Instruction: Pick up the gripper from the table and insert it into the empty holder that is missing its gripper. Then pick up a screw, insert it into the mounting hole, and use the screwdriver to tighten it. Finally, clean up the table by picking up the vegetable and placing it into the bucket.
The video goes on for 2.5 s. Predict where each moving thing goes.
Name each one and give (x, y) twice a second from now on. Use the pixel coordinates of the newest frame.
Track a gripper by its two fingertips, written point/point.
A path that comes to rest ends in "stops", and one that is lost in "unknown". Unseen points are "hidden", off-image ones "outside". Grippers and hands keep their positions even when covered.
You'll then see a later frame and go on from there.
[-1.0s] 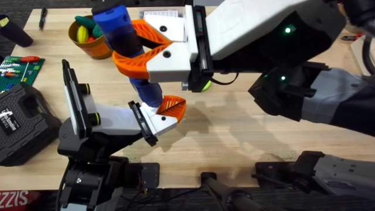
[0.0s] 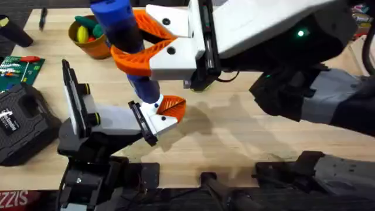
right gripper: (111, 47)/(117, 18) (112, 38)/(120, 12) (113, 39)/(120, 15) (114, 40)/(121, 18) stops

